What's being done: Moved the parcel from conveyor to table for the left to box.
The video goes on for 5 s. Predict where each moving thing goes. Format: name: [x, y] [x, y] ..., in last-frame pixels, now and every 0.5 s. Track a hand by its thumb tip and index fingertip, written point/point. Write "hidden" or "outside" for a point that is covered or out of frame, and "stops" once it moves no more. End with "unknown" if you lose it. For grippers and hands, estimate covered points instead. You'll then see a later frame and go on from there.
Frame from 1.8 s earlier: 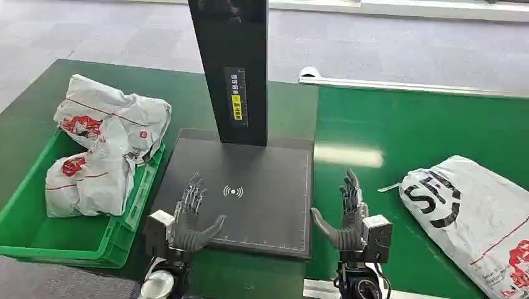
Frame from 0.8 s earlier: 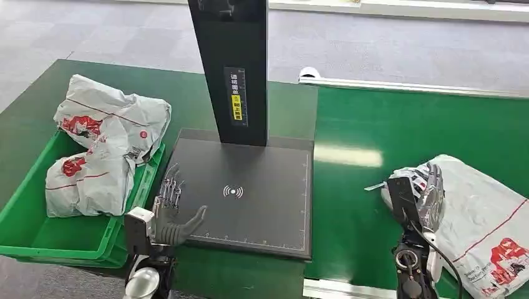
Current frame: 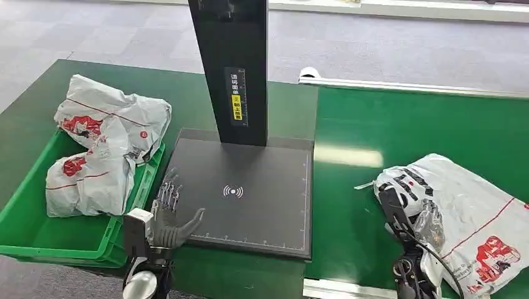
white SF plastic parcel: [457, 222] [456, 223] [455, 223] [393, 194] [340, 170] [312, 175] [289, 181] [287, 187] [291, 195] [293, 199] [293, 201]
left robot hand: [203, 209]/[175, 168] [203, 209]/[175, 168] [203, 209]/[174, 168] [198, 205]/[168, 164] [194, 202]/[163, 160] [192, 196]/[161, 156] [189, 191]/[156, 152] [185, 190]/[151, 150] [183, 189]/[149, 150] [183, 187]/[149, 149] [216, 198]/[205, 160]
right robot hand: [388, 206]/[428, 201] [394, 210]/[427, 204] [399, 213]/[425, 208] [376, 191]/[398, 182] [356, 173]/[374, 162] [310, 183]/[322, 168] [264, 191]/[271, 172] [249, 191]/[256, 166] [241, 196]/[249, 155] [229, 203]/[241, 139] [281, 183]/[337, 111]

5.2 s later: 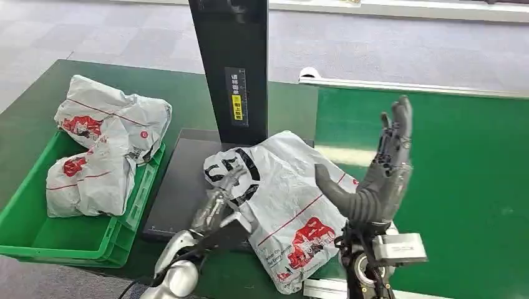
white SF plastic parcel: [293, 202] [298, 204] [305, 212] [311, 245] [295, 226] [206, 186] [101, 145] [17, 132] [2, 142] [103, 142] [99, 144]
left robot hand: [237, 206]/[242, 168] [284, 219]/[303, 209] [289, 234]/[304, 220] [289, 248]/[288, 217] [246, 228]/[245, 183] [164, 209]/[159, 168] [74, 191]/[64, 158] [4, 186]/[0, 157] outside [87, 165]/[56, 147] [87, 167]/[55, 148]
right robot hand: [319, 167]/[403, 97] [358, 170]/[463, 108] [364, 168]/[472, 108] [369, 164]/[479, 107] [372, 163]/[485, 109] [372, 163]/[483, 110] [372, 164]/[479, 112] [369, 164]/[472, 115] [363, 165]/[460, 117] [361, 169]/[455, 120] [361, 172]/[455, 123]

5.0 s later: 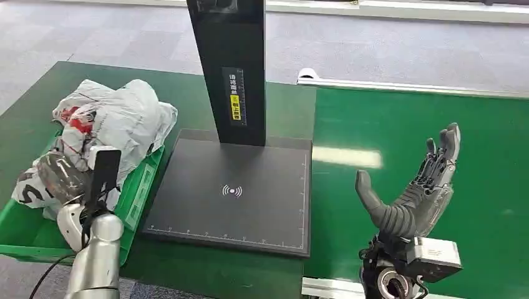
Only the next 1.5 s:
white SF plastic parcel: [99, 144] [41, 157] [71, 157] [73, 159]
left robot hand: [87, 167]/[55, 148] [37, 182]/[2, 173] [118, 159]/[78, 135] [110, 154]/[46, 137]

